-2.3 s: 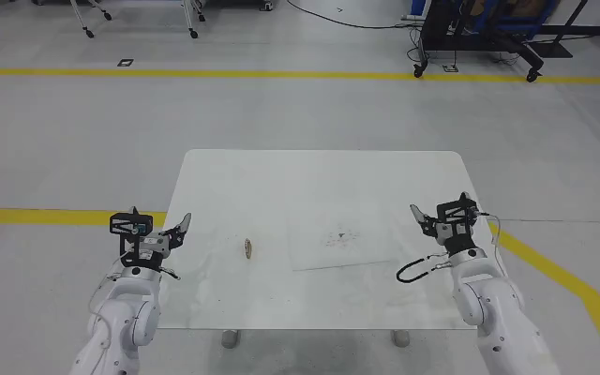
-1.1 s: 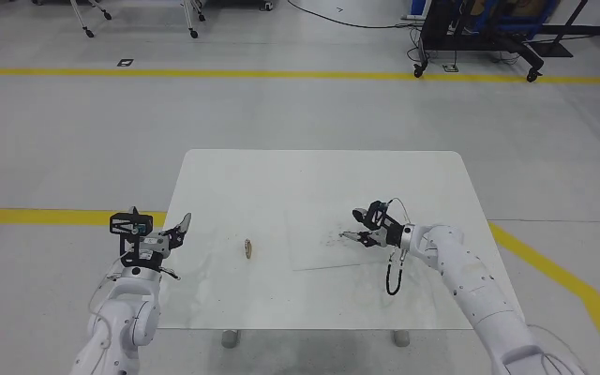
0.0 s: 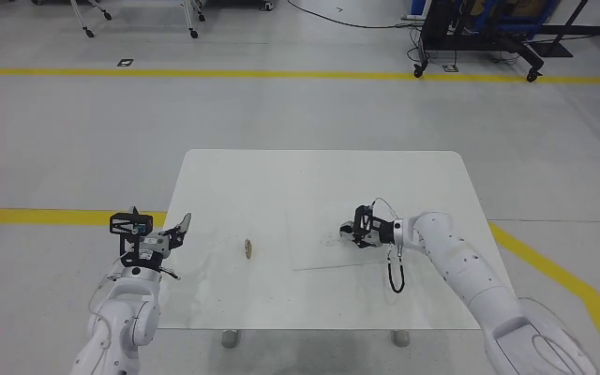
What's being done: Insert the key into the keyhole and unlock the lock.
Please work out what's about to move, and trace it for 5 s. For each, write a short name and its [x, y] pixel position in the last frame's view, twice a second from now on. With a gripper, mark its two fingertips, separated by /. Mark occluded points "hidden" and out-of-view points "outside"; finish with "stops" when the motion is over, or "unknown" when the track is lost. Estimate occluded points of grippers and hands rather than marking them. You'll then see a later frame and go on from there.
small silver key: [341, 235] [341, 223] [352, 198] [340, 200] [351, 196] [330, 202] [308, 208] [299, 212] [293, 215] stops
robot's left gripper: [137, 208]/[197, 216] [137, 208]/[197, 216] [137, 208]/[197, 216] [182, 216]/[217, 218] [214, 210]/[239, 213] [286, 213]/[281, 210] [288, 215]/[286, 214] [290, 216]/[294, 217] [291, 216]/[294, 217] [293, 217]/[293, 217] [286, 210]/[286, 210]
robot's right gripper: [340, 234]/[340, 233] [340, 223]/[340, 223] [352, 196]/[352, 195] [345, 196]/[345, 196] [355, 191]/[355, 191] [335, 191]/[335, 191] [312, 203]/[312, 203] [300, 207]/[300, 208] [294, 211]/[294, 211] [294, 215]/[294, 216] [307, 210]/[295, 223]

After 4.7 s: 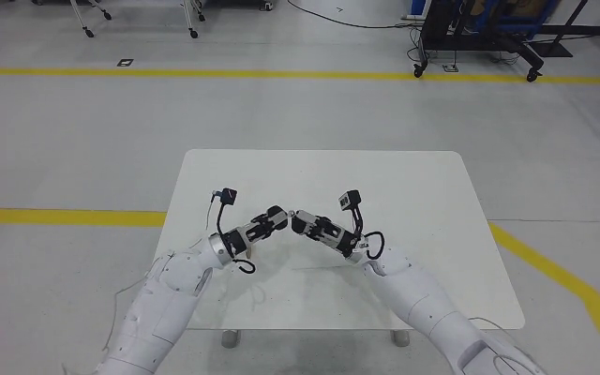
small silver key: [289, 215] [289, 215] [300, 243] [302, 246] [302, 247] [308, 242] [318, 231] [322, 228] stops
robot's left gripper: [288, 213]/[289, 213] [288, 213]/[288, 213] [300, 241]/[301, 241] [303, 245]/[303, 245] [303, 245]/[303, 245] [303, 241]/[304, 242] [281, 215]/[289, 225] [237, 213]/[273, 239] [225, 236]/[265, 259] [249, 242]/[250, 243] [251, 244]/[252, 245]
robot's right gripper: [299, 212]/[293, 218] [307, 212]/[296, 224] [315, 244]/[314, 236] [306, 249]/[306, 243] [304, 249]/[304, 246] [305, 246]/[305, 246] [326, 229]/[326, 229] stops

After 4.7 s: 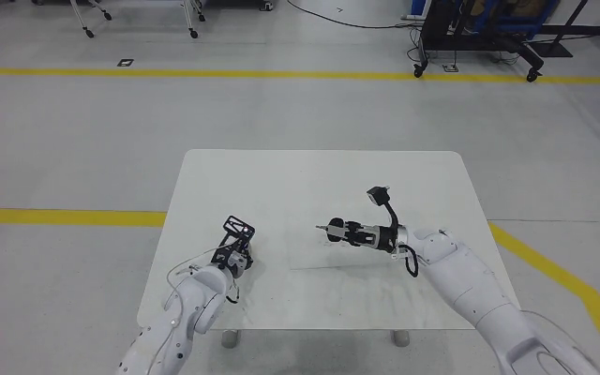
small silver key: [322, 228] [322, 228] [322, 228] [322, 228] [321, 227] [312, 222] [303, 217] [297, 214] [293, 214] [293, 211] [292, 204]
brass padlock: [248, 249] [248, 249] [248, 250] [250, 247] [263, 233] [270, 233] [276, 233] [282, 232] stops
robot's left gripper: [250, 244]/[251, 245] [250, 243]/[251, 244] [246, 244]/[253, 248] [247, 245]/[249, 246] [261, 230]/[262, 230] [263, 227]/[264, 227] [272, 233]/[272, 234] [278, 230]/[278, 231] stops
robot's right gripper: [326, 229]/[326, 229] [326, 229]/[326, 229] [326, 229]/[326, 229] [326, 229]/[326, 229] [326, 229]/[326, 229] [325, 229]/[325, 229] [300, 220]/[300, 220] [302, 209]/[302, 209] [296, 214]/[296, 214] [295, 213]/[295, 213] [294, 206]/[294, 206]

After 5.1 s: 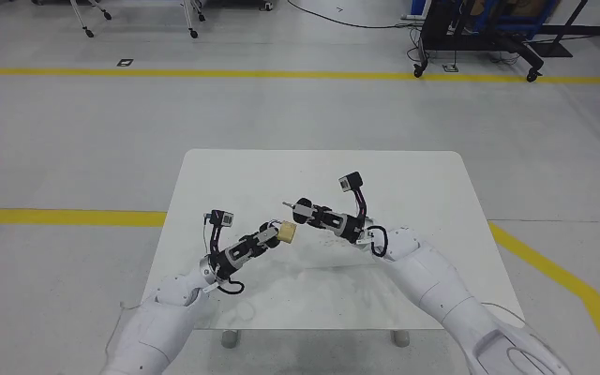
small silver key: [290, 205] [287, 212] [286, 214] [296, 206] [314, 205] [319, 205] [318, 211] [320, 211] [322, 204] [325, 197] [320, 199]
brass padlock: [283, 232] [291, 239] [282, 245] [273, 238] [289, 212] [298, 201] [303, 196] [305, 192] stops
robot's left gripper: [278, 229]/[277, 229] [287, 236]/[286, 235] [289, 237]/[288, 237] [280, 226]/[279, 226] [296, 199]/[296, 199] [303, 194]/[303, 193] [307, 185]/[307, 184] [309, 184]/[309, 184] [311, 188]/[311, 187] [304, 183]/[304, 182] [301, 180]/[301, 180]
robot's right gripper: [293, 207]/[293, 207] [288, 212]/[288, 212] [285, 219]/[285, 219] [302, 205]/[302, 205] [315, 204]/[315, 204] [324, 207]/[324, 207] [319, 215]/[319, 215] [321, 208]/[320, 208] [320, 205]/[320, 206] [327, 198]/[327, 198] [322, 200]/[322, 201]

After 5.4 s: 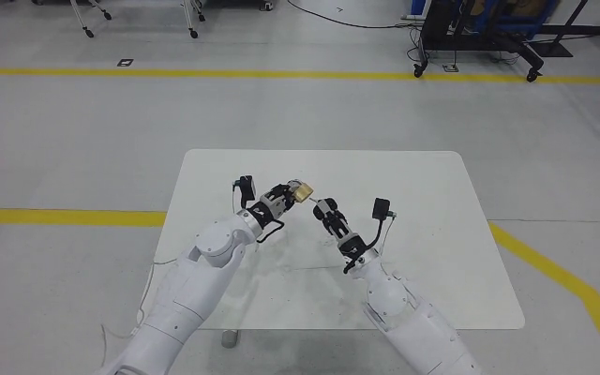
robot's right gripper: [319, 200]/[319, 200] [320, 199]/[320, 199] [316, 199]/[316, 199] [315, 198]/[315, 198] [313, 194]/[316, 199] [313, 194]/[323, 209] [327, 190]/[316, 214] [323, 192]/[313, 205] [320, 197]/[315, 203] [316, 202]/[315, 203] [316, 203]/[316, 203]

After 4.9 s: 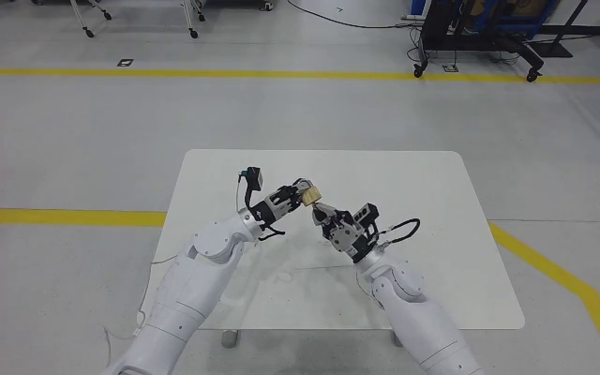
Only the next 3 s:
small silver key: [314, 202] [313, 203] [309, 210] [324, 235] [329, 247] [324, 245] [324, 245]
brass padlock: [309, 192] [307, 194] [306, 197] [319, 223] [326, 236] stops
robot's left gripper: [313, 182]/[313, 182] [311, 180]/[311, 180] [311, 181]/[311, 180] [327, 216]/[327, 216] [320, 228]/[332, 228] [292, 185]/[329, 192] [251, 161]/[298, 176]
robot's right gripper: [316, 202]/[315, 203] [315, 203]/[315, 204] [331, 194]/[319, 208] [406, 175]/[378, 202] [407, 176]/[378, 203] [409, 173]/[380, 201] [507, 127]/[469, 138]

